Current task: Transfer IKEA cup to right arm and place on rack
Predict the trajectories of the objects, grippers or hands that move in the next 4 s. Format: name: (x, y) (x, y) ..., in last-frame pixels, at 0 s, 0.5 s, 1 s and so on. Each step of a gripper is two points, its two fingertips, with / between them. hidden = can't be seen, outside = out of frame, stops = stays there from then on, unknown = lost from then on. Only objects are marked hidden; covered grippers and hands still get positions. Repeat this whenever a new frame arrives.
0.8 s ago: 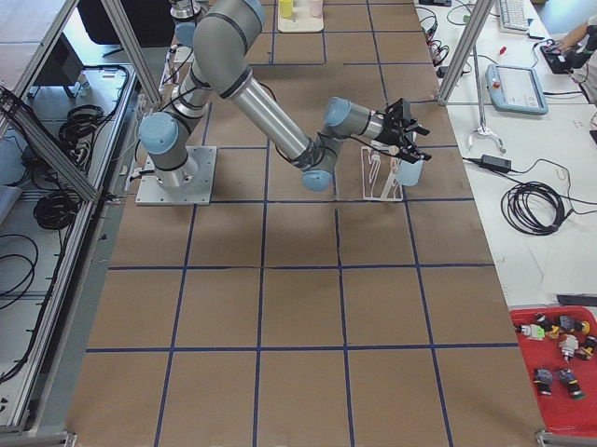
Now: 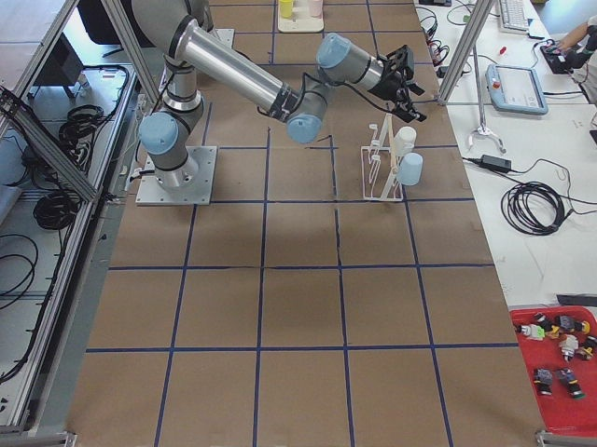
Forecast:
robot's right gripper: (424, 95)/(425, 119) (395, 86)/(395, 109) (359, 67)/(360, 87) (336, 62)/(337, 81) (329, 54)/(330, 74) (328, 55)/(329, 75) stops

